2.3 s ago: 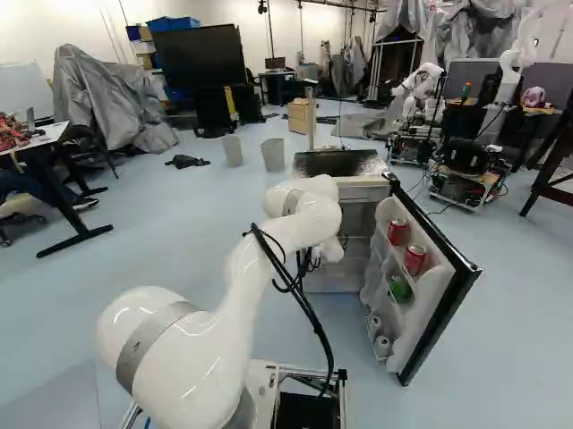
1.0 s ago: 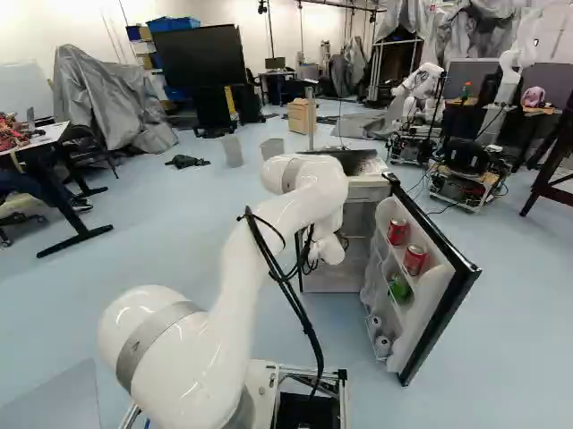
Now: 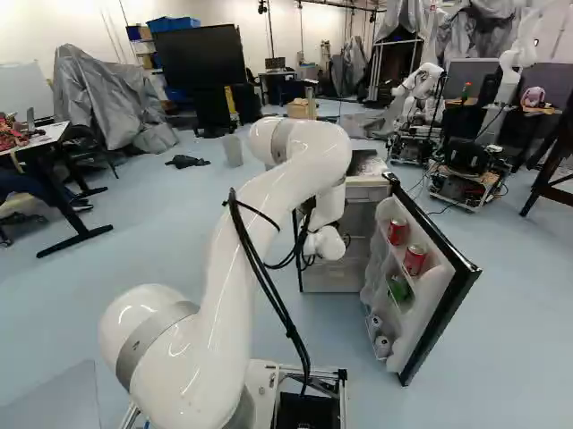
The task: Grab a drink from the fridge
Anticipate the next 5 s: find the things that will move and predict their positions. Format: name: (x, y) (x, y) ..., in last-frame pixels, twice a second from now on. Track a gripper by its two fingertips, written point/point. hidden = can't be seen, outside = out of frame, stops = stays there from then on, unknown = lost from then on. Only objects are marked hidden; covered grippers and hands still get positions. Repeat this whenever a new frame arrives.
robot gripper: (316, 231)/(332, 231) (315, 235)/(332, 235) (315, 239)/(331, 239) (313, 240)/(330, 240) (312, 236)/(329, 236) (312, 231)/(329, 231) (311, 225)/(329, 225) (310, 219)/(329, 219) (309, 213)/(328, 213) (309, 207)/(328, 207) (309, 199)/(328, 199)

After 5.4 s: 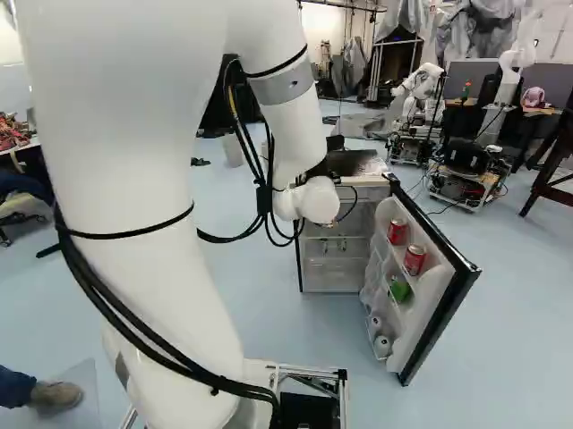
robot gripper: (309, 190)/(329, 190) (311, 183)/(329, 183) (313, 176)/(330, 176) (314, 172)/(330, 172) (314, 169)/(330, 169) (315, 168)/(330, 168) (315, 168)/(331, 168) (310, 168)/(336, 168) (309, 168)/(341, 168) (311, 168)/(346, 168) (318, 168)/(355, 168)

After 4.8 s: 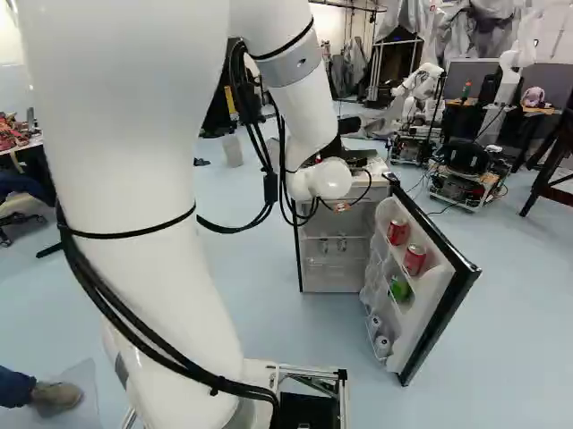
robot gripper: (312, 168)/(348, 168) (328, 169)/(367, 169) (346, 172)/(388, 172) (369, 180)/(414, 184) (393, 192)/(439, 204) (408, 200)/(461, 225) (417, 203)/(465, 235) (425, 205)/(466, 241) (432, 208)/(471, 244) (439, 210)/(476, 246) (440, 213)/(475, 251)

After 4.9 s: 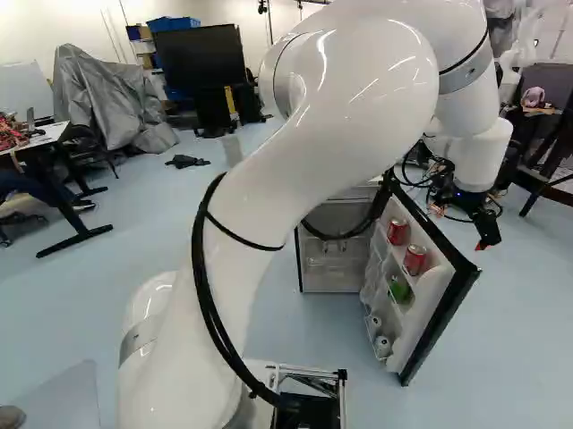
black mini fridge door: (416, 278) (416, 278) (415, 278) (398, 279) (381, 279) (368, 277) (361, 274) (356, 268) (352, 261) (349, 256) (346, 251)
robot gripper: (441, 212)/(475, 250) (437, 215)/(472, 254) (429, 215)/(465, 253) (419, 215)/(455, 252) (410, 216)/(444, 252) (399, 216)/(433, 251) (388, 216)/(421, 250) (375, 217)/(407, 248) (361, 216)/(392, 244) (347, 215)/(378, 240) (333, 213)/(364, 236)

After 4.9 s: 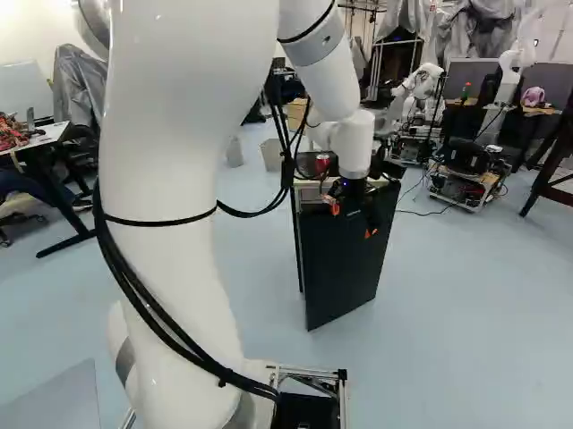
black mini fridge door: (346, 252) (344, 248) (343, 246) (343, 245) (343, 245) stops
robot gripper: (336, 214)/(366, 237) (324, 212)/(355, 233) (326, 219)/(361, 239) (323, 225)/(361, 235) (320, 231)/(361, 232) (317, 232)/(359, 227) (314, 228)/(354, 221) (311, 223)/(349, 215) (308, 220)/(346, 212) (306, 217)/(343, 209) (305, 215)/(341, 207)

